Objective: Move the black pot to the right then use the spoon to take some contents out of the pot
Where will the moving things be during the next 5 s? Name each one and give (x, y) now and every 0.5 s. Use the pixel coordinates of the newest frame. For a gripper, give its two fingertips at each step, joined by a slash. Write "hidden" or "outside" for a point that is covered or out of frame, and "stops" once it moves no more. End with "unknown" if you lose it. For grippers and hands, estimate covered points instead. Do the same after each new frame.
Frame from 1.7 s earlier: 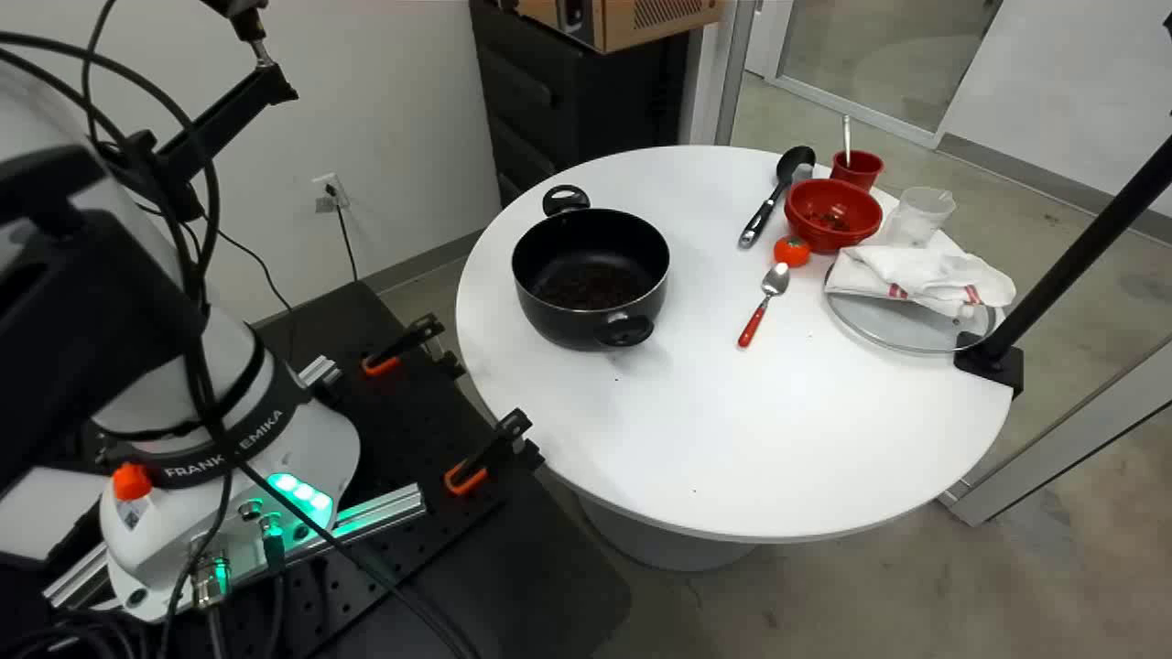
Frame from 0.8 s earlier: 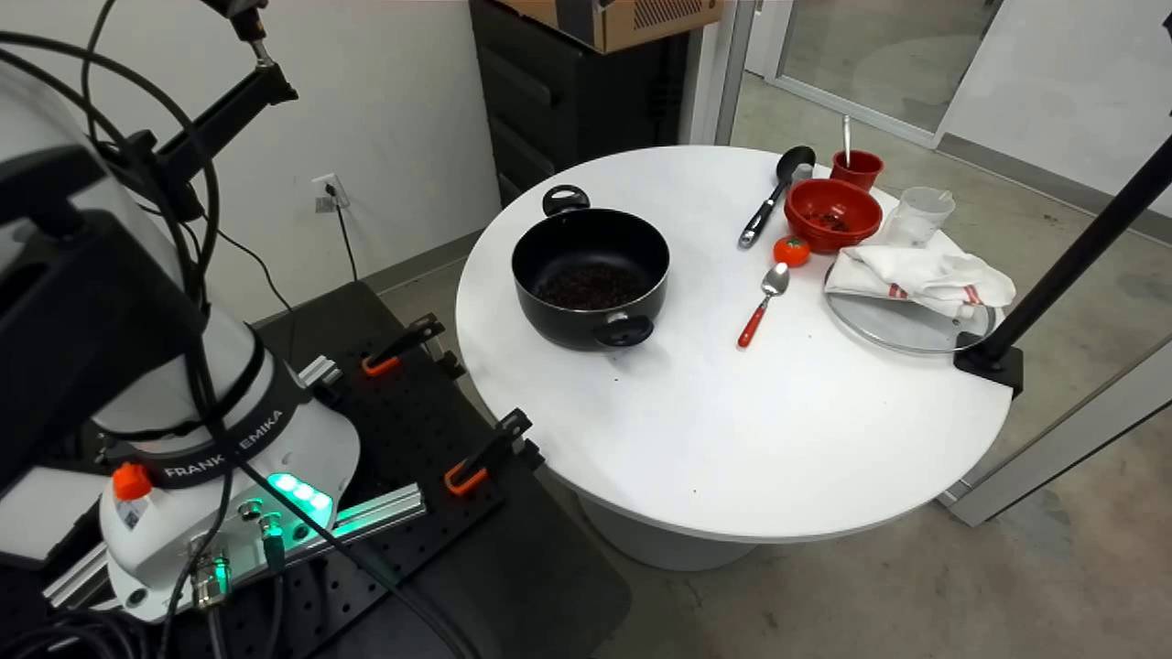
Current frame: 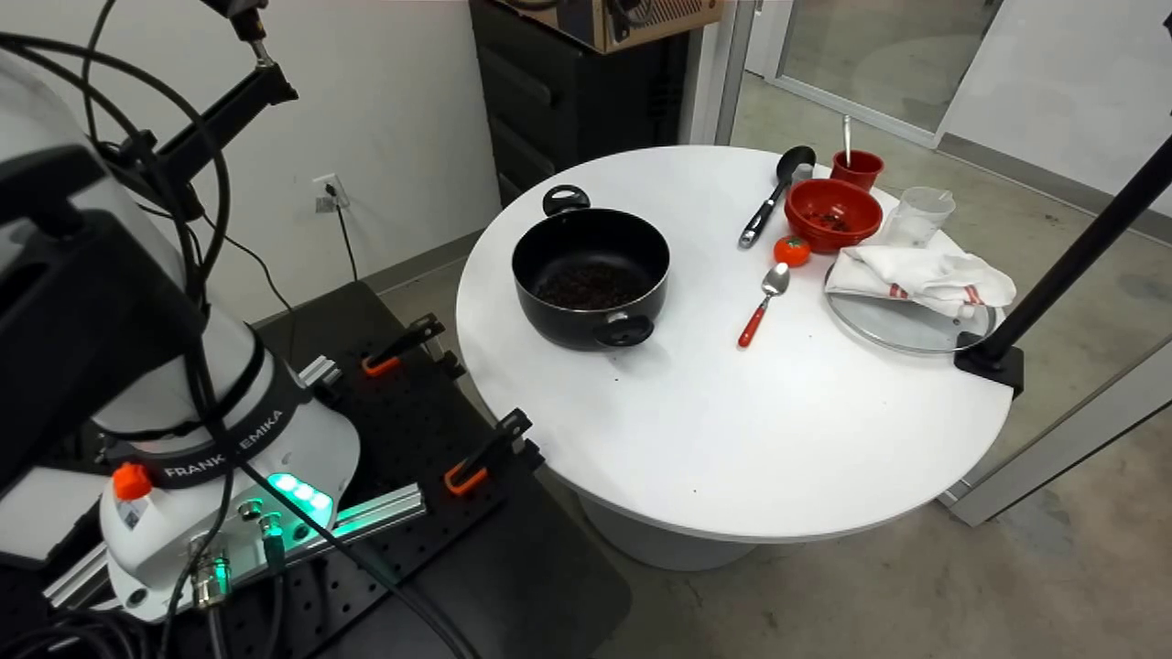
gripper: (622, 39)/(579, 3) (686, 87)/(649, 56) (709, 113)/(681, 81) (674, 121)/(661, 84) (700, 109)/(687, 66) (741, 165)/(737, 115) (735, 192)/(734, 144) (686, 199)/(687, 154) (647, 235)/(646, 192) (646, 269)/(634, 225) (645, 270)/(629, 225)

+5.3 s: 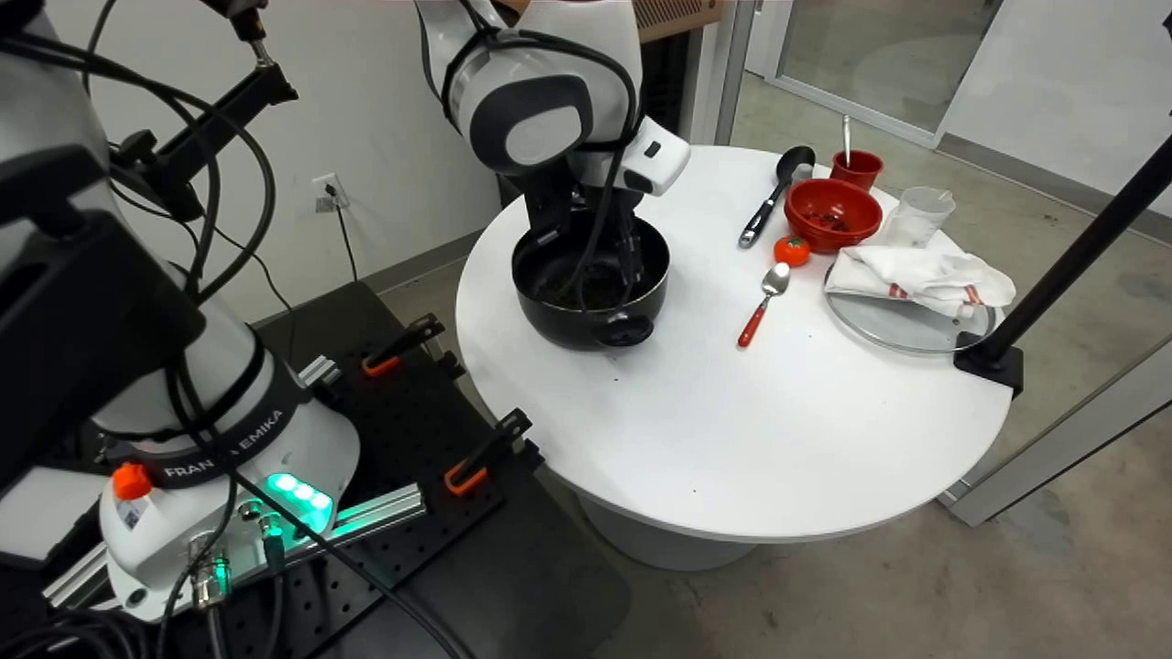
black pot: (592, 275) (592, 275) (595, 280) (606, 292) (614, 299) (620, 304) (623, 306) (623, 306) (623, 306) (623, 316) (624, 337)
gripper: (632, 278)/(616, 234) (602, 283)/(586, 241) (630, 305)/(612, 263) (649, 325)/(631, 282) (676, 322)/(657, 278) (742, 327)/(719, 280) (759, 307)/(737, 260) (682, 337)/(661, 292) (619, 335)/(595, 292) (616, 352)/(591, 311) (630, 397)/(597, 362)

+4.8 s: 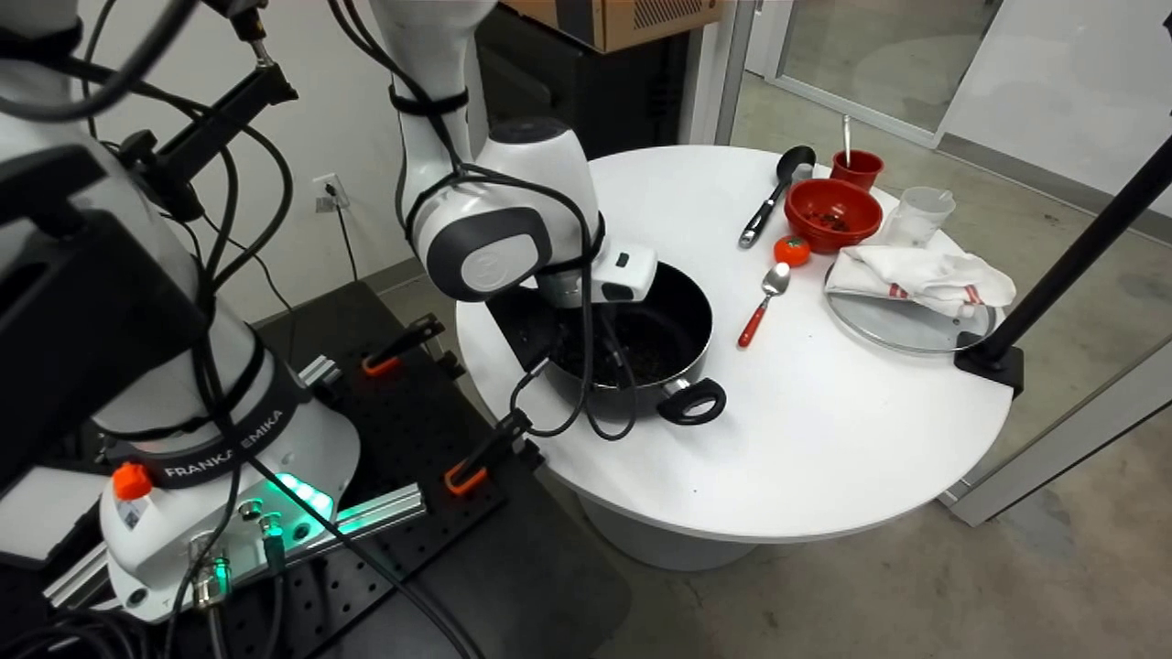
gripper: (626, 392)/(595, 354) (635, 394)/(600, 360) (634, 386)/(600, 352) (656, 313)/(625, 277) (709, 246)/(674, 215) (774, 214)/(738, 189) (761, 257)/(719, 237) (760, 297)/(707, 282) (823, 248)/(758, 242) (792, 265)/(731, 255) (779, 275)/(723, 263)

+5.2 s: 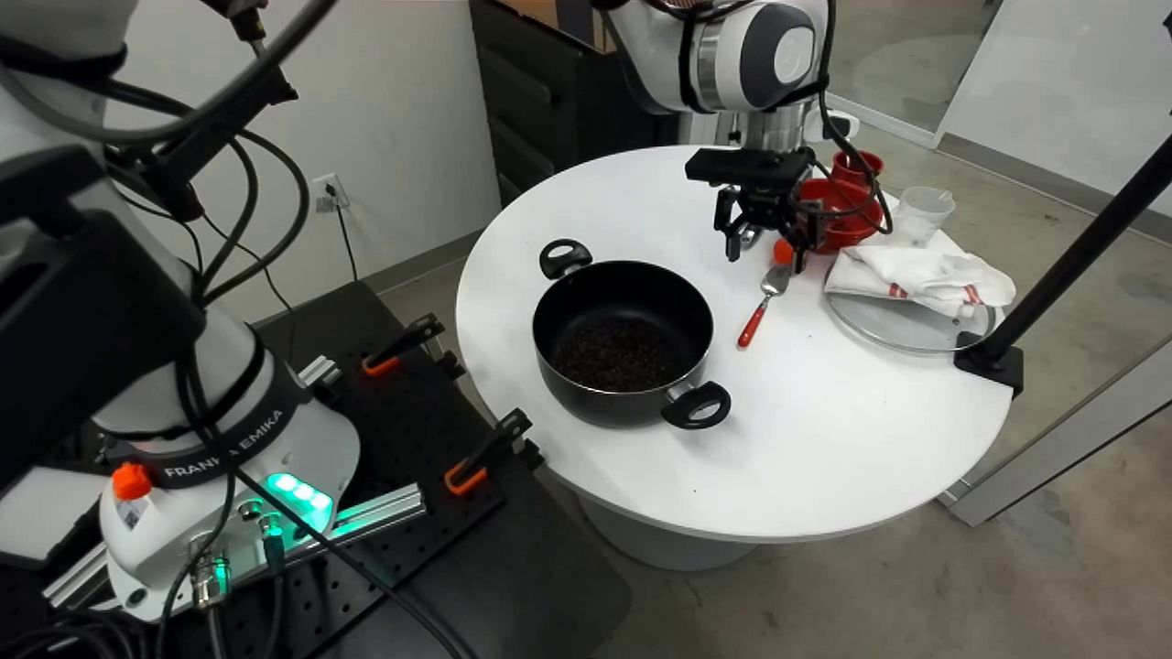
gripper: (794, 274)/(737, 262) (813, 308)/(757, 294) (795, 317)/(738, 303) (796, 311)/(739, 290) (785, 327)/(729, 308) (768, 328)/(715, 311) (784, 334)/(732, 314) (781, 344)/(739, 327) (768, 350)/(738, 338) (760, 342)/(749, 338) (753, 332)/(741, 327)

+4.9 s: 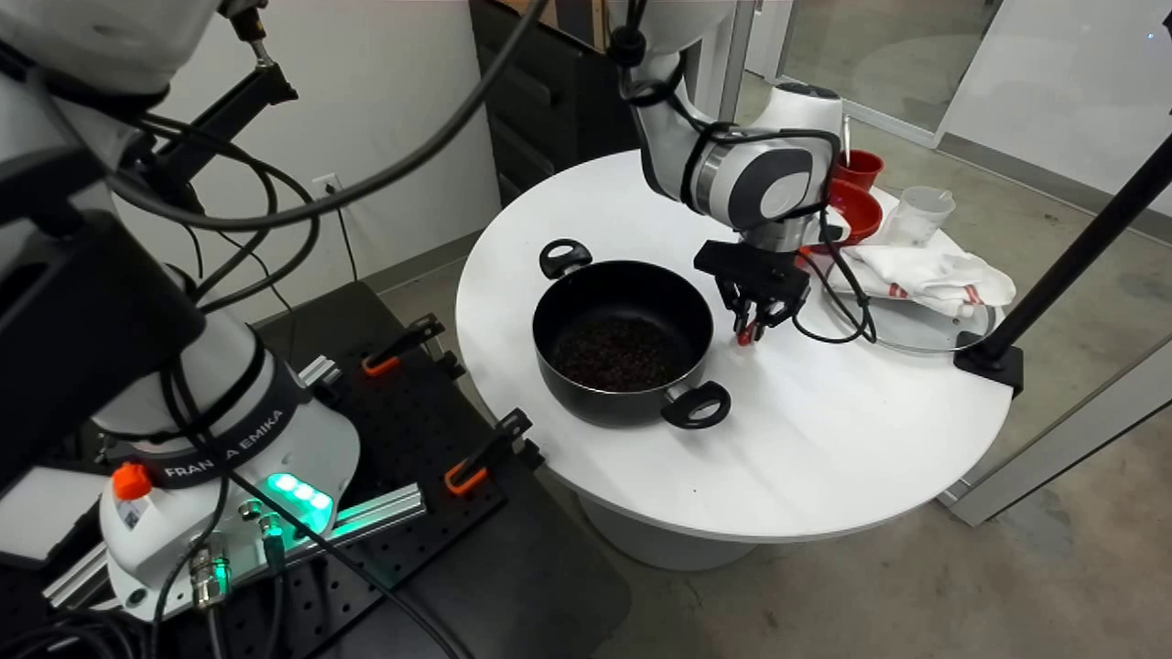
red-handled spoon: (767, 300) (779, 256) (763, 205) (713, 146) (696, 145) (700, 170) (695, 216) (689, 273) (682, 331) (691, 328) (655, 347)
gripper: (753, 340)/(742, 335) (761, 291)/(750, 286) (769, 237)/(758, 234) (695, 166)/(683, 165) (692, 182)/(678, 182) (691, 188)/(677, 187) (701, 283)/(687, 281) (690, 339)/(675, 338) (682, 382)/(665, 385) (721, 372)/(706, 380) (683, 396)/(670, 406)

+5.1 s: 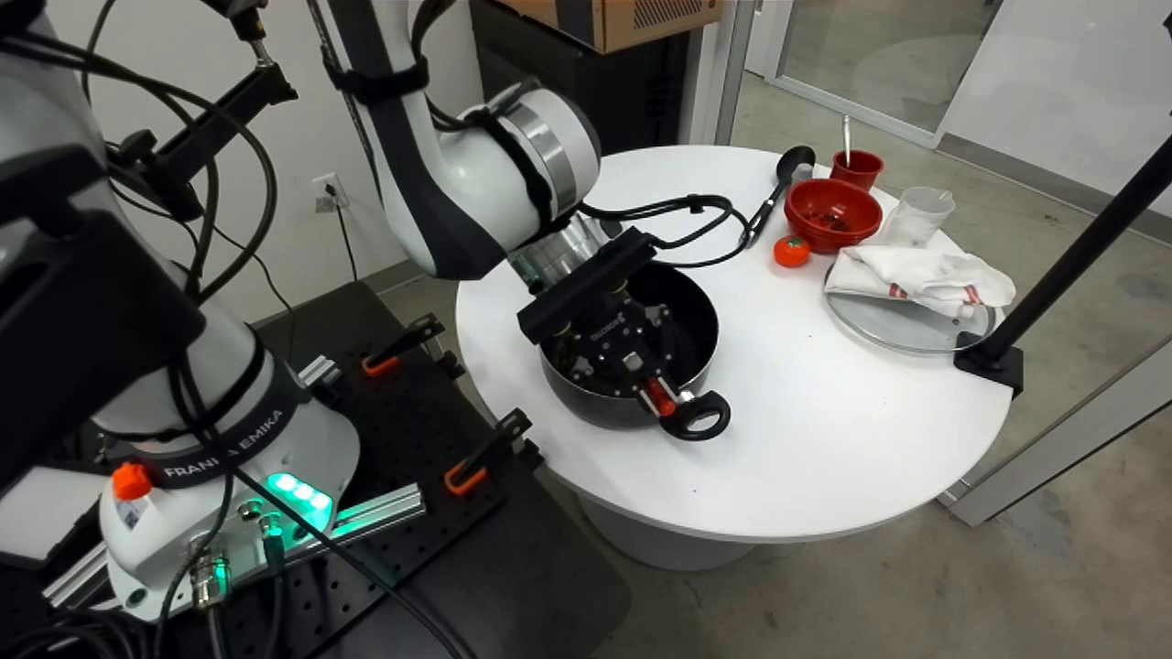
black pot: (630, 344) (645, 356) (652, 361) stops
red-handled spoon: (650, 350) (614, 356) (599, 357) (629, 337) (667, 304) (675, 315) (683, 326) (690, 337) (676, 344) (662, 351) (648, 360)
gripper: (677, 397)/(663, 407) (627, 403)/(615, 413) (621, 400)/(608, 409) (644, 384)/(629, 389) (679, 348)/(663, 350) (711, 356)/(695, 360) (724, 369)/(708, 375) (720, 388)/(704, 394) (717, 394)/(701, 400) (683, 401)/(668, 407) (666, 403)/(651, 407)

